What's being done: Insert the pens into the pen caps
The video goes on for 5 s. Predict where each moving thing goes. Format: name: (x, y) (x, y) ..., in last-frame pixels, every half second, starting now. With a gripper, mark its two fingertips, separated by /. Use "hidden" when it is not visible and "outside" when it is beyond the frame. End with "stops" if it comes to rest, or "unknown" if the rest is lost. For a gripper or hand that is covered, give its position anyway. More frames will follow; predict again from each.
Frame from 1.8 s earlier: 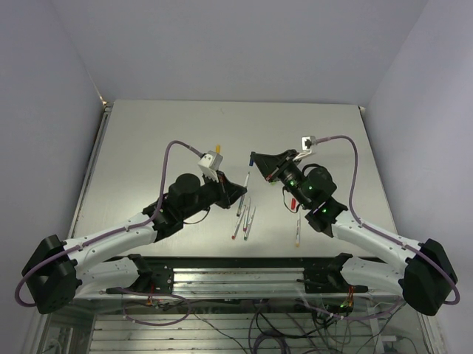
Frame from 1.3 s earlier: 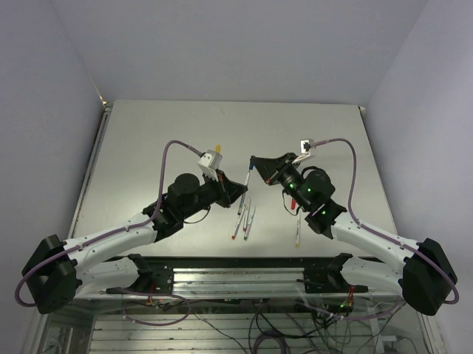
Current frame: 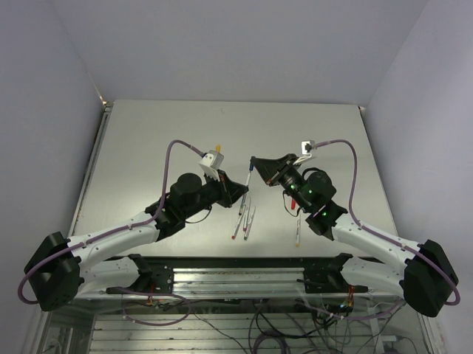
white pen with blue end: (245, 191) (245, 191) (245, 190) (244, 190) (241, 191) (236, 182) (232, 177) (234, 170) (231, 161) (224, 162) (223, 162)
blue pen cap: (252, 164) (251, 164) (249, 165) (247, 170) (244, 173) (236, 165) (231, 160) (233, 153) hidden hidden hidden
robot's left gripper: (247, 188)/(247, 188) (246, 187)/(246, 187) (246, 187)/(246, 187) (245, 183)/(245, 183) (241, 184)/(241, 184) (239, 184)/(239, 184) (233, 163)/(233, 163) (234, 165)/(234, 165) (232, 154)/(232, 154) (227, 159)/(227, 159) (225, 157)/(225, 157)
robot's right gripper: (253, 159)/(254, 159) (252, 160)/(253, 160) (251, 160)/(252, 160) (247, 167)/(247, 167) (243, 171)/(244, 171) (240, 175)/(241, 175) (232, 181)/(233, 181) (263, 168)/(264, 168) (283, 184)/(286, 185) (280, 187)/(284, 188) (276, 187)/(287, 190)

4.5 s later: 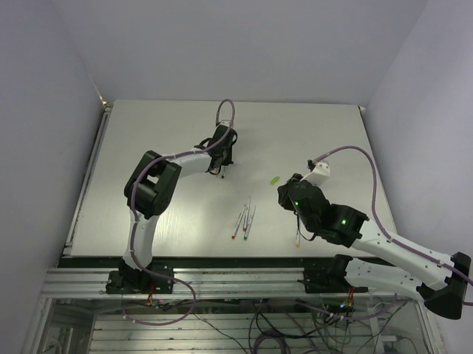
robot's left gripper: (227, 159)/(227, 159) (224, 157)/(225, 157) (222, 156)/(227, 156) (224, 143)/(228, 143) (229, 191)/(234, 193) (229, 205)/(241, 209) (232, 217)/(242, 222) (231, 221)/(240, 226) (232, 221)/(239, 224) (235, 222)/(235, 222) (229, 223)/(229, 223)
robot's right gripper: (280, 187)/(284, 188) (276, 187)/(287, 190) (276, 185)/(294, 191) (283, 179)/(302, 186) (302, 171)/(315, 178) (301, 181)/(310, 187) (301, 185)/(310, 190) (300, 187)/(309, 191) (300, 185)/(308, 190) (300, 186)/(308, 191) (297, 198)/(304, 202)

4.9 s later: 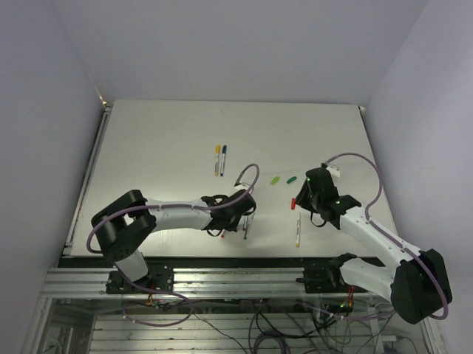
white pen with red end: (231, 221) (225, 219) (224, 220) (223, 222) (222, 223) (223, 222) (224, 222) (236, 215) (253, 202) (257, 197) (255, 197)
red pen cap: (293, 204) (293, 204) (293, 204) (293, 204) (293, 204) (290, 200) (286, 196) (280, 183) (270, 168) (266, 165) (266, 164)
robot's left gripper: (231, 223)/(231, 223) (226, 219)/(226, 219) (223, 222)/(223, 222) (222, 223)/(222, 223) (223, 223)/(223, 223) (223, 225)/(223, 225) (223, 225)/(223, 225) (238, 214)/(238, 214) (254, 204)/(254, 204) stops
robot's right gripper: (297, 198)/(304, 201) (293, 205)/(300, 208) (289, 200)/(296, 202) (289, 200)/(296, 201) (290, 201)/(296, 202) (291, 202)/(296, 203) (290, 202)/(291, 203) (277, 176)/(278, 177) (271, 164)/(272, 164) (264, 163)/(265, 163) (268, 161)/(268, 161)

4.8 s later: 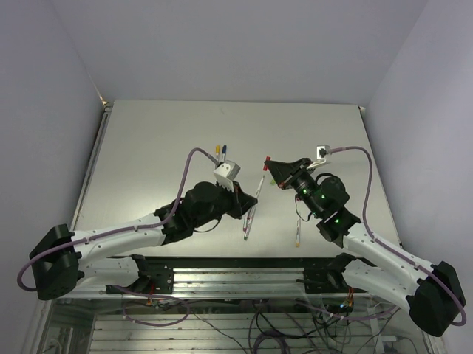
white pen with red end: (256, 197) (254, 198) (254, 197) (254, 196) (254, 197) (253, 197) (251, 196) (250, 194) (249, 193) (246, 191) (243, 188)
red pen cap: (267, 164) (266, 164) (264, 168) (263, 169) (262, 169) (261, 170) (257, 174) (255, 176) (254, 175) (250, 174) (245, 171)
robot's left gripper: (256, 200)/(256, 200) (254, 200)/(254, 200) (254, 199)/(254, 199) (253, 201)/(253, 201) (253, 201)/(253, 201) (253, 199)/(253, 199) (252, 199)/(252, 199) (252, 194)/(252, 194) (249, 191)/(249, 191) (246, 190)/(246, 190) (243, 187)/(243, 187)
robot's right gripper: (267, 161)/(268, 161) (267, 162)/(268, 162) (264, 166)/(265, 166) (264, 166)/(265, 166) (264, 166)/(265, 166) (262, 167)/(263, 167) (258, 169)/(258, 169) (257, 175)/(257, 175) (253, 174)/(254, 174) (249, 175)/(250, 175) (245, 170)/(246, 170)

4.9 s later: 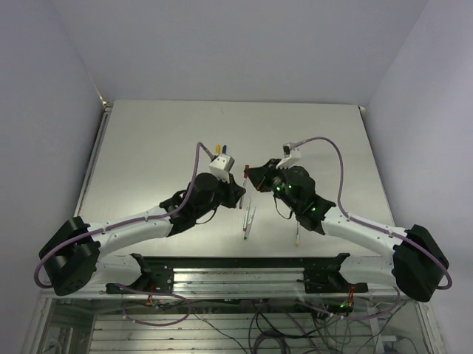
white pen with red end: (243, 189) (237, 184) (235, 160) stops
red pen cap: (246, 172) (239, 168) (235, 145) hidden hidden hidden (235, 149) stops
robot's left gripper: (244, 188)/(244, 188) (239, 187)/(239, 187) (235, 159)/(235, 159) (234, 164)/(234, 164) (233, 162)/(234, 162) (229, 160)/(235, 161) (231, 149)/(237, 149) (236, 195)/(242, 197) (241, 209)/(247, 212) (245, 210)/(251, 213) (244, 211)/(250, 214)
robot's right gripper: (246, 171)/(247, 171) (253, 154)/(267, 155) (274, 163)/(289, 166) (277, 171)/(292, 174) (277, 173)/(291, 177) (277, 175)/(291, 179) (283, 171)/(296, 175) (308, 177)/(317, 183) (304, 188)/(312, 194) stops

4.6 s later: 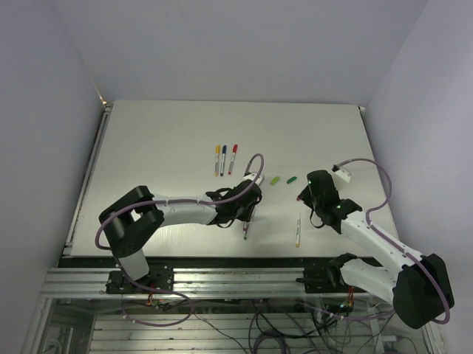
white pen with magenta end: (247, 215) (245, 214) (243, 213) (242, 212) (237, 215) (232, 218) (228, 220) (228, 217) (229, 214) (235, 207) (247, 197)
magenta pen cap: (302, 196) (302, 196) (302, 196) (302, 196) (302, 196) (302, 196) (302, 196) hidden hidden hidden (280, 168)
robot's left gripper: (245, 210)/(251, 213) (243, 212)/(249, 214) (242, 213)/(247, 216) (242, 215)/(244, 216) (243, 215)/(243, 215) (236, 220)/(236, 220) (229, 221)/(229, 221) (229, 218)/(229, 218) (228, 218)/(228, 218) (234, 207)/(234, 207) (251, 196)/(251, 196)
robot's right gripper: (304, 191)/(311, 197) (303, 191)/(310, 196) (302, 192)/(310, 198) (300, 191)/(307, 196) (301, 197)/(307, 201) (298, 188)/(305, 192) (300, 193)/(306, 197) (300, 194)/(306, 198) (303, 193)/(303, 194) (298, 179)/(299, 180) (277, 166)/(278, 166)

